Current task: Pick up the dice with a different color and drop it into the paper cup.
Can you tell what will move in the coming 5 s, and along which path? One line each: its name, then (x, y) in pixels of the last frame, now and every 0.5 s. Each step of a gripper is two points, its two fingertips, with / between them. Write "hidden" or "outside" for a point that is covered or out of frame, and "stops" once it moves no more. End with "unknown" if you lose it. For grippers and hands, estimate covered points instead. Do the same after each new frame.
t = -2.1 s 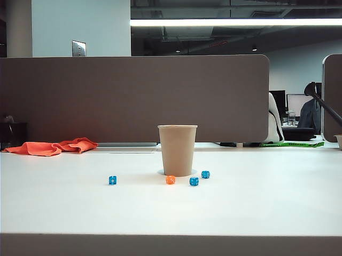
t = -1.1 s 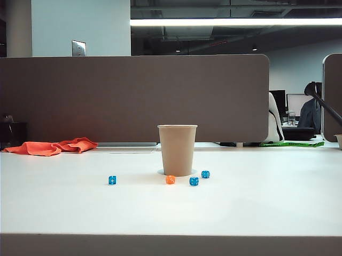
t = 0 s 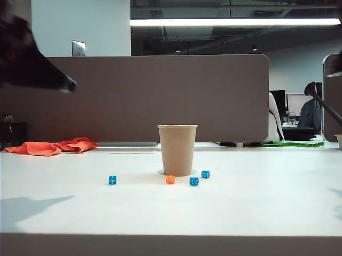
robot's left gripper: (54, 70)/(55, 70) (96, 102)/(97, 102) (131, 103)/(140, 104) (144, 130)/(149, 132) (145, 138)/(149, 143) (149, 144)/(154, 149) (152, 146)/(158, 151) (157, 149)/(163, 155) (158, 156)/(164, 162) (160, 163)/(166, 169) (164, 151)/(172, 155)
robot's right gripper: (336, 68)/(336, 68) (274, 99)/(274, 99) (261, 101)/(261, 101) (260, 100)/(260, 100) (258, 108)/(258, 108) (256, 109)/(256, 109) stops

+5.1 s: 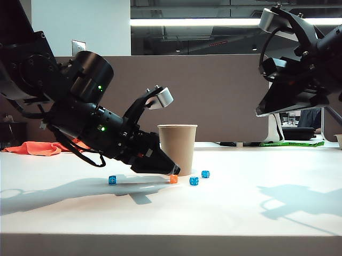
orange dice: (174, 179) (174, 179) (174, 179) (174, 179) (175, 180) (178, 174) (180, 153) (183, 125) (182, 102) (174, 102) hidden
robot's left gripper: (163, 155)/(171, 159) (162, 160)/(169, 163) (162, 164)/(169, 168) (164, 165)/(169, 168) (166, 165)/(168, 167) (166, 165)/(168, 166) (171, 148)/(174, 149) (171, 116)/(174, 116) (170, 91)/(173, 91) (162, 84)/(166, 85) (158, 94)/(162, 94)

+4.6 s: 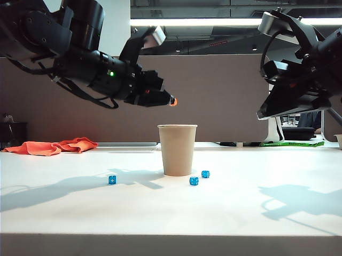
robot's left gripper: (162, 87)/(166, 87) (158, 93)/(162, 94) (156, 92)/(164, 93) (159, 87)/(160, 87) (109, 60)/(110, 60) (79, 56)/(80, 56) (28, 27)/(29, 26) outside outside outside outside
robot's right gripper: (257, 114)/(257, 114) (257, 114)/(257, 114) (257, 114)/(257, 114) (257, 114)/(257, 114) (263, 97)/(263, 97) (316, 83)/(316, 83) outside outside outside outside outside

